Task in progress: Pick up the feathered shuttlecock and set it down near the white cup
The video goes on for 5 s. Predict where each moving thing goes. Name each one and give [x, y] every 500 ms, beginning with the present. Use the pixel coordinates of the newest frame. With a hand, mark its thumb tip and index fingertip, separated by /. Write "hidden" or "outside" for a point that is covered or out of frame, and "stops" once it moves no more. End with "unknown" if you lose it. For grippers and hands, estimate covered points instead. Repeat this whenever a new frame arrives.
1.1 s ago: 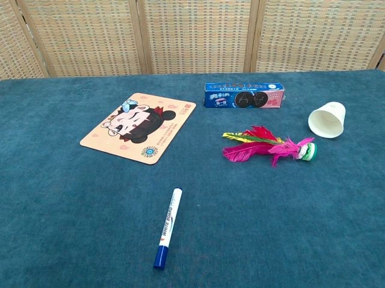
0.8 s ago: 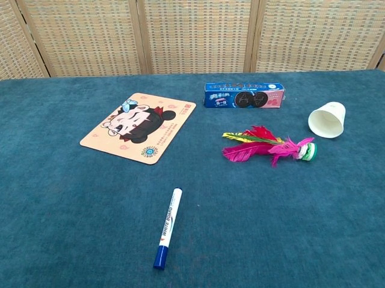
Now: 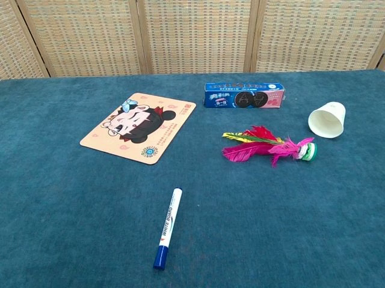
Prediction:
five-fingered robot hand: outside [383, 119]/[365, 75] [288, 138]/[277, 111] [267, 144]/[258, 126] [263, 148]/[255, 131] [255, 150]/[249, 135] [248, 147]/[246, 135] [249, 145]/[246, 135] [251, 147]/[249, 137] [250, 144]/[248, 136] [247, 141]/[246, 136]

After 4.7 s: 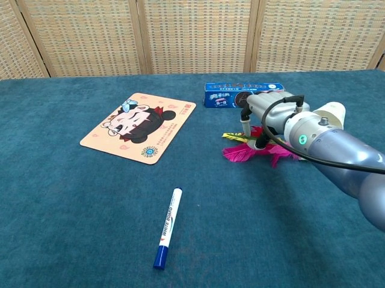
colorful feathered shuttlecock: [268, 146] [267, 147] [253, 130] [271, 94] [305, 77] [316, 94] [324, 103] [329, 107] [343, 109] [350, 110] [351, 111]
five-fingered robot hand: [249, 143]/[247, 136] [247, 140]/[246, 136] [241, 115]/[241, 110] [273, 76]/[274, 68] [313, 60]/[317, 54] [325, 79]/[330, 74] [333, 89]/[338, 83] [340, 94]/[344, 87] [349, 95]/[358, 68] outside outside

